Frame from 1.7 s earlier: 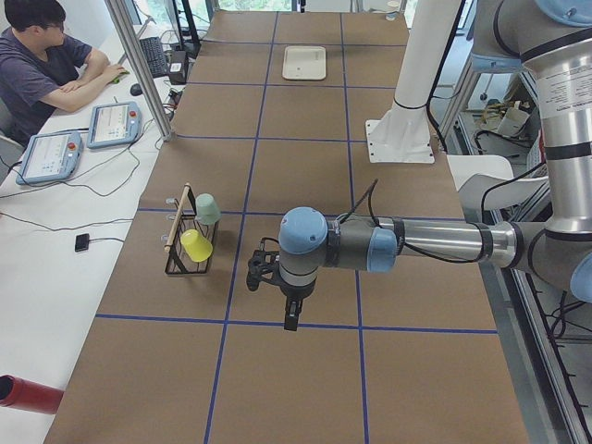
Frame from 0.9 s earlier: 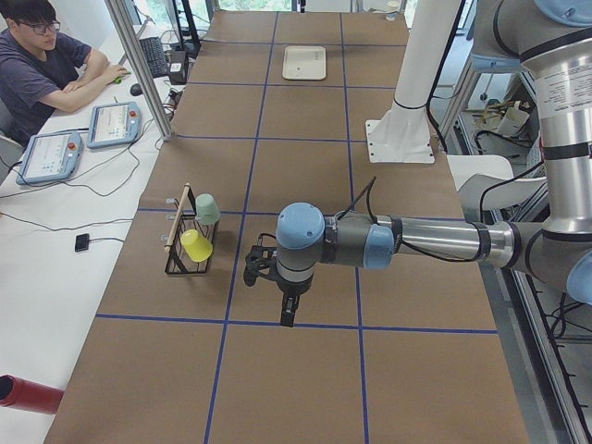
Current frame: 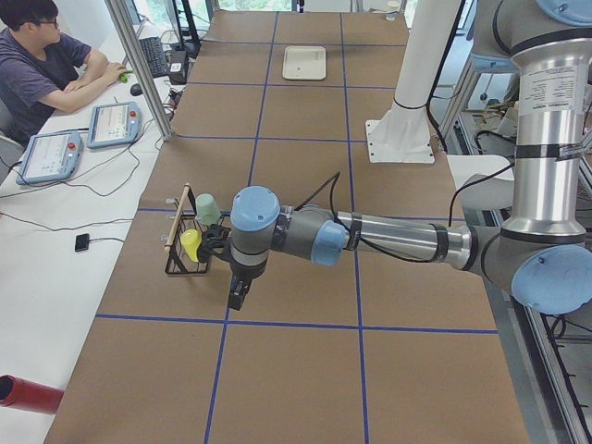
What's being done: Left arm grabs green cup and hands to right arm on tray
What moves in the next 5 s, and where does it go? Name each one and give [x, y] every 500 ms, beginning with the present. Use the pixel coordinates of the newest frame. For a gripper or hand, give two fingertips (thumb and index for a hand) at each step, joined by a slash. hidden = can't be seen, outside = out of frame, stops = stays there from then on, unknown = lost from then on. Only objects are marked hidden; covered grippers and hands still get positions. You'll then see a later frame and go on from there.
robot's left gripper: [239, 304]/[252, 273] [203, 292]/[221, 264] [194, 270]/[210, 243] [200, 234]/[213, 211] [206, 210]/[214, 188] [203, 209]/[210, 189] [202, 210]/[209, 191] [204, 210]/[211, 192] [205, 212]/[212, 196] stops

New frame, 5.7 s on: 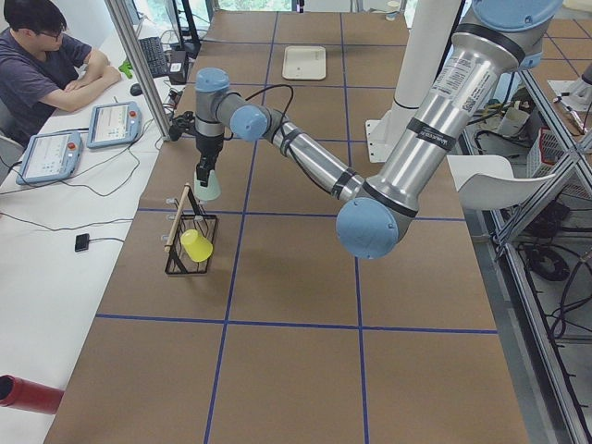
pale green cup: [206, 185] [208, 175] [215, 158] [227, 134] [235, 117] hidden hidden hidden hidden hidden hidden
robot's left gripper: [205, 186]/[211, 174] [208, 172]/[215, 160] [208, 168]/[213, 154] [220, 151]/[220, 135] [247, 117]/[244, 99] [277, 99]/[274, 81] [304, 85]/[301, 66] [313, 62]/[309, 43] [308, 54]/[302, 35] stops
robot's right gripper: [300, 12]/[298, 4] [297, 11]/[294, 3] [285, 14]/[284, 7] [277, 25]/[277, 21] [280, 26]/[278, 26] [282, 17]/[280, 23] [289, 10]/[286, 23] [302, 12]/[299, 32] [306, 2]/[306, 27] [312, 4]/[314, 31] [310, 5]/[313, 33]

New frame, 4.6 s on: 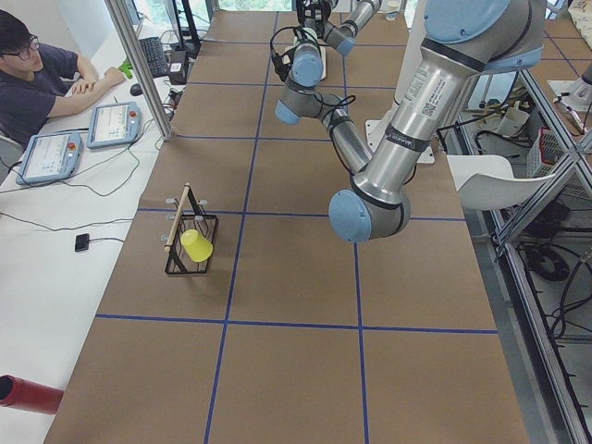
hand on the left: [117, 69]/[124, 76] [117, 69]/[124, 75] [117, 69]/[124, 75] [109, 64]/[116, 68] [89, 51]/[95, 51] [69, 38]/[75, 34] [57, 31]/[64, 24] stops
hand on the right: [76, 84]/[71, 93] [75, 85]/[70, 93] [74, 85]/[69, 93] [76, 85]/[71, 93] [80, 84]/[79, 93] [85, 84]/[86, 93] stops
robot's left gripper: [309, 52]/[302, 34] [313, 53]/[306, 35] [318, 52]/[311, 35] [320, 49]/[314, 32] [321, 49]/[314, 31] [321, 48]/[315, 30] [321, 48]/[315, 30] [321, 48]/[315, 30] [322, 45]/[315, 24] [320, 50]/[311, 23] [314, 64]/[307, 37]
robot's right gripper: [312, 5]/[315, 32] [309, 5]/[312, 33] [306, 5]/[309, 33] [307, 7]/[310, 34] [306, 8]/[309, 36] [306, 12]/[310, 36] [307, 15]/[310, 33] [309, 17]/[311, 31] [311, 27]/[311, 29] [312, 27]/[312, 28] [302, 24]/[302, 25]

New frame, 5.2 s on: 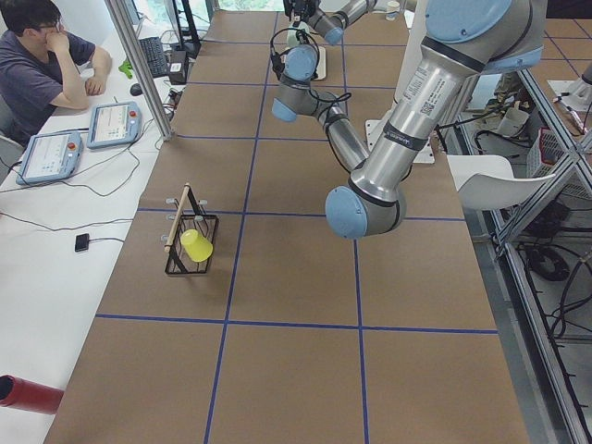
pale green cup: [295, 38] [286, 39] [278, 41] [277, 40] [286, 36] [291, 36] [297, 35] [299, 40] [300, 48] [301, 55] [302, 57]
robot's left gripper: [312, 67]/[305, 40] [301, 83]/[295, 56] [283, 104]/[279, 79] [268, 128]/[269, 104] [260, 147]/[264, 126] [263, 169]/[274, 153] [252, 213]/[268, 194] [249, 279]/[264, 252] [256, 319]/[268, 286] stops
robot's right gripper: [295, 26]/[295, 27] [279, 38]/[280, 39] [270, 38]/[271, 39] [273, 41]/[273, 41] [286, 38]/[286, 37] [293, 36]/[293, 36] [299, 38]/[299, 37] [300, 44]/[300, 43] [301, 48]/[301, 47] [302, 57]/[302, 56] [304, 61]/[302, 54]

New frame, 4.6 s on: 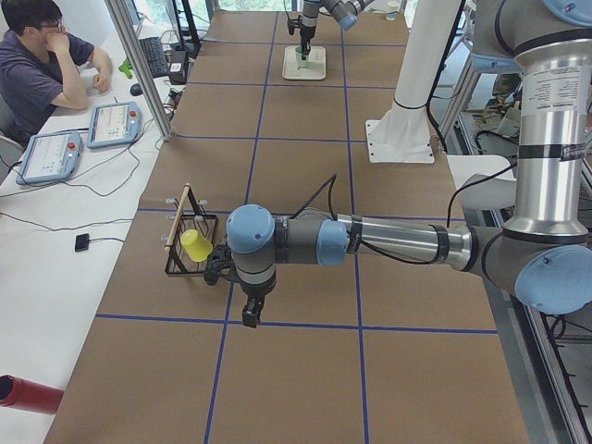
robot's left gripper: [256, 320]/[267, 287] [256, 320]/[267, 287] [255, 319]/[266, 286] [254, 321]/[266, 288] [257, 324]/[268, 291] [262, 329]/[272, 296] [263, 328]/[271, 294] [267, 328]/[275, 294] stops
robot's right gripper: [302, 58]/[302, 57] [304, 60]/[302, 52] [304, 45]/[302, 36] [300, 25]/[296, 16] [302, 9]/[299, 0] [311, 3]/outside stops

